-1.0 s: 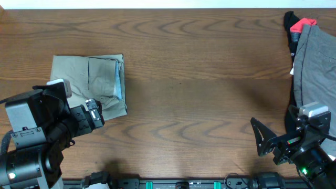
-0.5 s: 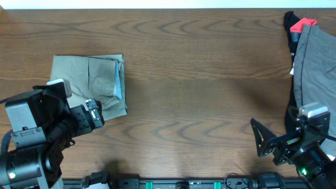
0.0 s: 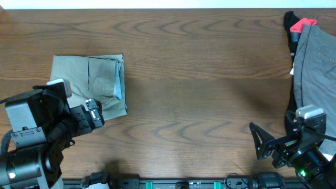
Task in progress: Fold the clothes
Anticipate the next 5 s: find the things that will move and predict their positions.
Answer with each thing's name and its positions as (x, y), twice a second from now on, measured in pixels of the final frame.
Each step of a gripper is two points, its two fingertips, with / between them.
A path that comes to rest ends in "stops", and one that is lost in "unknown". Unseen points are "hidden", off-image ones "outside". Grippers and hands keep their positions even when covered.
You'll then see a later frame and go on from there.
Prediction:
robot's left gripper: (69, 111)/(101, 103) (73, 110)/(105, 104) (73, 110)/(105, 104) (73, 111)/(105, 104) (73, 111)/(105, 104) (73, 111)/(105, 104) (74, 91)/(109, 91) (81, 102)/(114, 104) (86, 100)/(118, 103) (94, 103)/(123, 105) (96, 106)/(123, 108)
robot's right gripper: (251, 123)/(285, 113) (262, 115)/(300, 109) (246, 119)/(275, 114) (236, 123)/(262, 119) stops

